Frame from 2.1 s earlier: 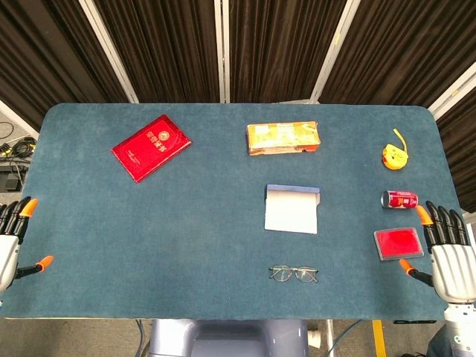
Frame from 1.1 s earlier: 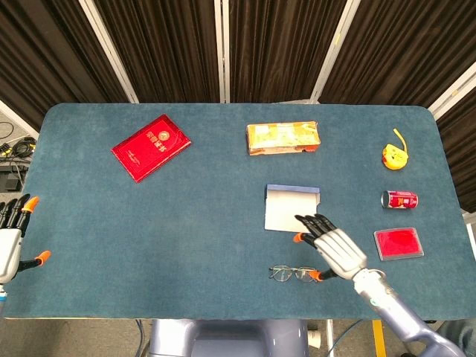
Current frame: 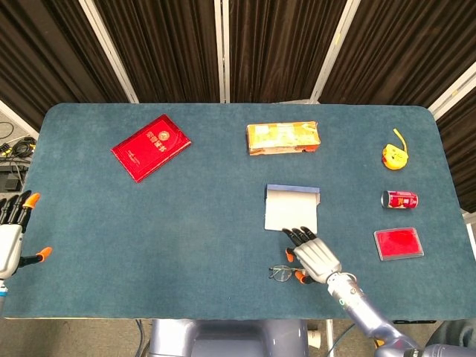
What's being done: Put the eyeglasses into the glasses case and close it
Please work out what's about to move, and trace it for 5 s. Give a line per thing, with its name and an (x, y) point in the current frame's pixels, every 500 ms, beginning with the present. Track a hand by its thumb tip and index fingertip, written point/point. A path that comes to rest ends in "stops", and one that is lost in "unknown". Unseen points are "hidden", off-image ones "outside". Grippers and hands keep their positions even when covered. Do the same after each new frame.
wire-frame eyeglasses: (294, 274) (294, 274) (294, 274) (294, 274) (294, 263) (293, 239) (292, 214) (294, 205) (294, 203) stops
left robot hand: (51, 248)/(39, 194) (51, 248)/(39, 194) (51, 248)/(39, 194) (51, 248)/(39, 194) (50, 248)/(39, 194) (49, 247)/(37, 193) (46, 245)/(33, 191) (43, 242)/(28, 189) stops
right robot hand: (296, 273)/(291, 260) (295, 276)/(290, 266) (293, 273)/(291, 266) (294, 272)/(293, 268) (294, 259)/(294, 257) (293, 236)/(293, 234) (292, 212)/(291, 209) (292, 203)/(291, 200) (294, 203)/(290, 183) (289, 212)/(278, 178) (284, 218)/(271, 196)

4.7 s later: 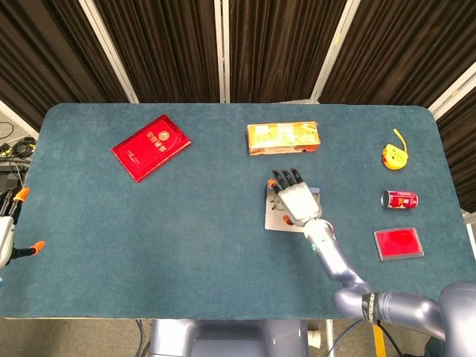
wire-frame eyeglasses: (294, 202) (294, 201) (293, 200) (294, 198) (295, 197) (295, 198) (295, 198) (295, 198) (295, 198) (295, 192) (294, 190)
blue glasses case with white lining: (292, 209) (292, 209) (292, 209) (292, 209) (292, 209) (292, 209) (292, 209) (292, 209) (292, 209) (292, 202) (292, 196)
right robot hand: (285, 217)/(270, 181) (283, 218)/(271, 205) (286, 224)/(273, 211) (290, 222)/(278, 207) (294, 216)/(283, 201) (292, 229)/(277, 205) (289, 240)/(274, 212) (292, 236)/(276, 208) (292, 234)/(277, 208) (295, 227)/(281, 208) (297, 217)/(287, 198)

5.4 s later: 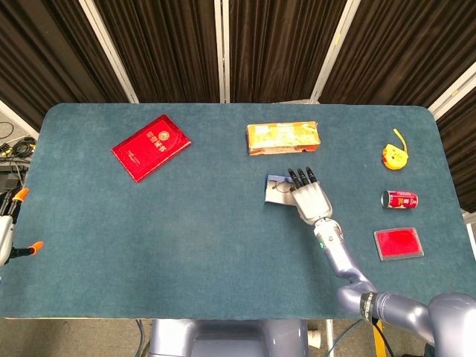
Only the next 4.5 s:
wire-frame eyeglasses: (294, 189) (291, 196) (279, 227) (276, 231) hidden hidden hidden hidden hidden hidden
blue glasses case with white lining: (292, 191) (289, 200) (277, 230) (273, 231) (269, 231) stops
right robot hand: (300, 210)/(292, 190) (293, 221)/(286, 202) (289, 244)/(279, 232) (286, 234)/(278, 218) (278, 227)/(258, 200) (275, 225)/(252, 192) (279, 234)/(250, 200) (282, 243)/(250, 212) (278, 241)/(256, 220) (277, 240)/(257, 222)

